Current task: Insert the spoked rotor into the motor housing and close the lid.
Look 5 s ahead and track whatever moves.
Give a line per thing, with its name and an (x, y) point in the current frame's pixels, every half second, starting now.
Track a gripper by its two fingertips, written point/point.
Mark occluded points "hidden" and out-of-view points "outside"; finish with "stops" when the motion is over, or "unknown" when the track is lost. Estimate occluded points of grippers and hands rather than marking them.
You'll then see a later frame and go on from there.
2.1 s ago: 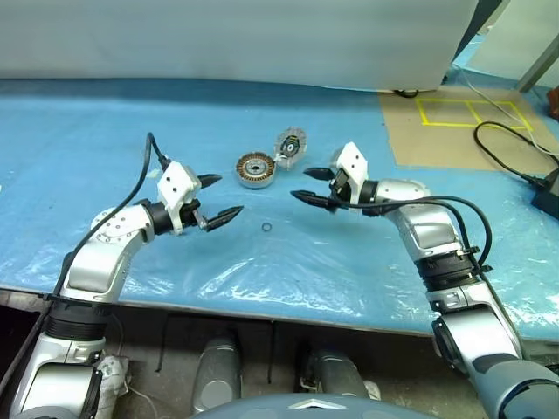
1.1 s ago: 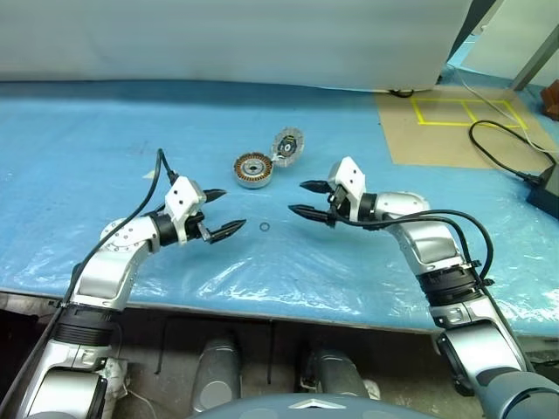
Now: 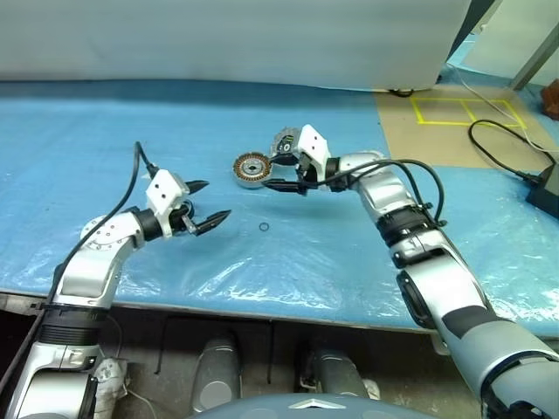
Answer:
motor housing with copper windings: (253, 170) (251, 170) (249, 170) (249, 170) (248, 168) (248, 173) (236, 193) (224, 213) (225, 226) (229, 228) (229, 230)
grey motor lid with circuit board: (288, 147) (286, 146) (283, 146) (282, 146) (282, 147) (293, 167) (269, 170) (243, 171) (242, 182) (242, 184) (236, 185)
left gripper: (210, 182)/(231, 210) (199, 186)/(224, 213) (197, 191)/(224, 216) (204, 194)/(230, 219) (211, 194)/(237, 218) (212, 193)/(238, 218) (214, 192)/(240, 219) stops
right gripper: (269, 160)/(261, 183) (256, 159)/(251, 184) (247, 163)/(242, 188) (247, 166)/(241, 186) (249, 167)/(244, 184) (250, 172)/(248, 191) (245, 186)/(244, 207) (239, 197)/(237, 222) (242, 207)/(238, 232) (245, 208)/(245, 234) (245, 209)/(248, 236)

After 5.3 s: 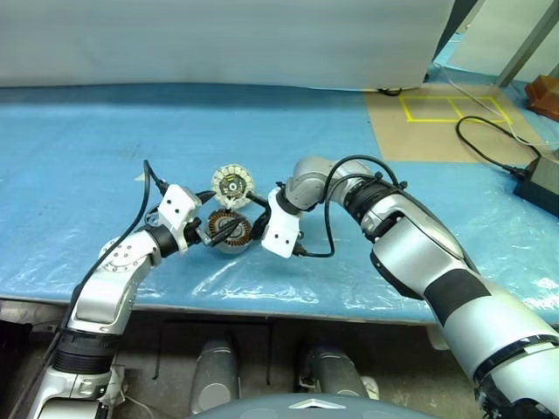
motor housing with copper windings: (230, 230) (227, 233) (223, 236) (222, 241) stops
grey motor lid with circuit board: (232, 186) (230, 187) (221, 188) (219, 192) stops
left gripper: (217, 193)/(243, 219) (218, 191)/(243, 218) (218, 191)/(244, 217) (218, 191)/(244, 217) (214, 193)/(237, 220) (193, 201)/(213, 232) (180, 212)/(203, 244) (186, 214)/(209, 246) (189, 210)/(211, 242) (193, 209)/(214, 241) (195, 208)/(216, 240)
right gripper: (245, 209)/(250, 237) (246, 211)/(247, 237) (248, 212)/(244, 234) (246, 208)/(240, 230) (254, 198)/(252, 215) (273, 195)/(266, 218) (275, 200)/(264, 231) (266, 206)/(256, 237) (258, 217)/(252, 235) (257, 217)/(254, 227) (260, 210)/(258, 220)

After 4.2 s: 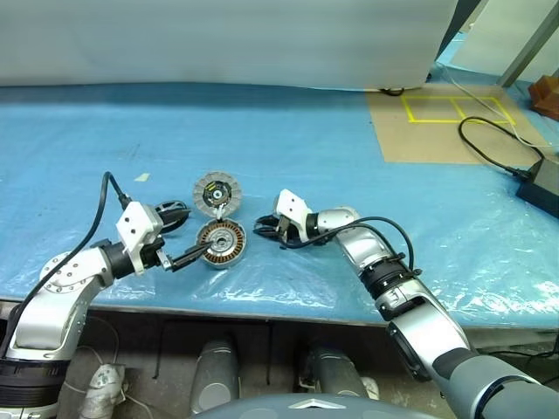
small dark ring washer: (258, 226) (260, 219) (260, 210) (239, 224) (222, 235) (220, 237) stops
left gripper: (191, 210)/(213, 242) (194, 209)/(215, 241) (196, 208)/(217, 240) (192, 216)/(214, 250) (190, 223)/(212, 258) (191, 223)/(213, 259) (192, 223)/(214, 259) (195, 223)/(216, 259) stops
right gripper: (255, 221)/(252, 231) (258, 214)/(256, 224) (259, 204)/(257, 215) (238, 218)/(236, 229) (222, 229)/(220, 240) (219, 231)/(218, 242) (216, 233)/(216, 244) (217, 230)/(217, 241) (219, 230)/(219, 242) (218, 232)/(218, 244) (217, 233)/(218, 246)

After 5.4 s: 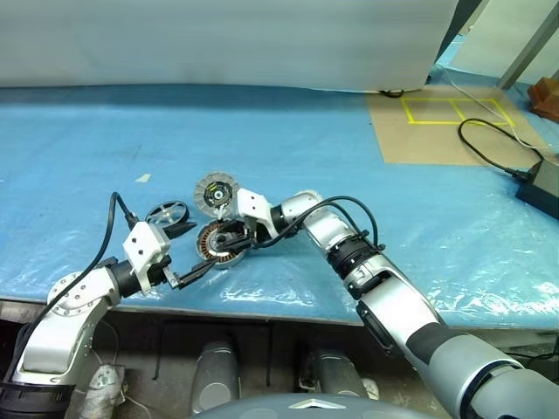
left gripper: (197, 224)/(219, 258) (198, 222)/(221, 256) (197, 220)/(219, 254) (194, 221)/(217, 254) (195, 220)/(219, 253) (199, 218)/(222, 251) (199, 219)/(222, 251) (200, 218)/(222, 252) (202, 215)/(224, 248) (185, 219)/(207, 251) (154, 216)/(185, 233)
right gripper: (217, 230)/(218, 249) (219, 212)/(221, 239) (214, 227)/(215, 236) (215, 239)/(216, 243) (212, 235)/(213, 239) (207, 226)/(208, 230) (209, 240)/(210, 244) (204, 230)/(204, 234) (206, 226)/(207, 230) (226, 216)/(227, 220) (246, 217)/(246, 220)

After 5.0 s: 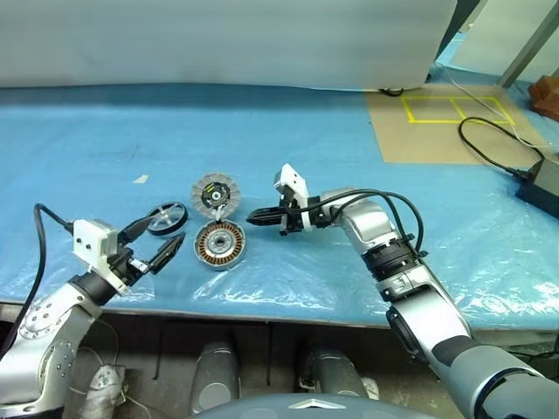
grey motor lid with circuit board: (216, 195) (222, 194) (224, 193) (227, 192) stops
spoked rotor with black rim: (168, 216) (171, 216) (173, 214) (176, 213) stops
left gripper: (154, 216)/(185, 233) (134, 168)/(159, 196) (152, 178)/(163, 205) (161, 186)/(161, 214) (170, 194)/(159, 223) (176, 197)/(165, 225) (177, 196)/(168, 222) (177, 196)/(170, 220) (180, 198)/(173, 223) (181, 194)/(173, 219) (182, 195)/(174, 218)
right gripper: (246, 217)/(246, 220) (238, 220)/(238, 223) (253, 217)/(253, 220) (274, 213)/(274, 216) (295, 209)/(295, 212) (277, 216)/(277, 219) (270, 222)/(270, 225) (271, 218)/(271, 222) stops

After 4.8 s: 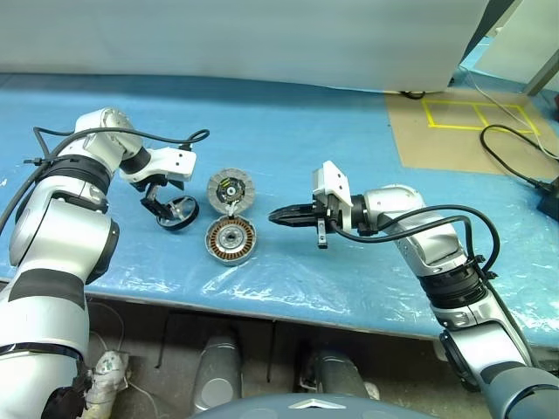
spoked rotor with black rim: (177, 213) (178, 213) (179, 212) (178, 212) (176, 214) (185, 211) (190, 209) stops
left gripper: (182, 193)/(173, 218) (183, 197)/(175, 218) (184, 202)/(177, 218) (183, 205)/(178, 219) (181, 207)/(176, 224) (190, 201)/(185, 218) (190, 207)/(186, 225) (182, 205)/(179, 225) (178, 193)/(170, 215) (202, 190)/(196, 208) (201, 193)/(196, 210)
right gripper: (268, 216)/(268, 219) (268, 216)/(268, 219) (268, 216)/(268, 220) (267, 216)/(267, 220) (272, 218)/(272, 222) (273, 220)/(273, 223) (275, 215)/(275, 218) (277, 206)/(277, 210) (277, 212)/(277, 216) (289, 216)/(289, 220) (290, 218)/(290, 222)

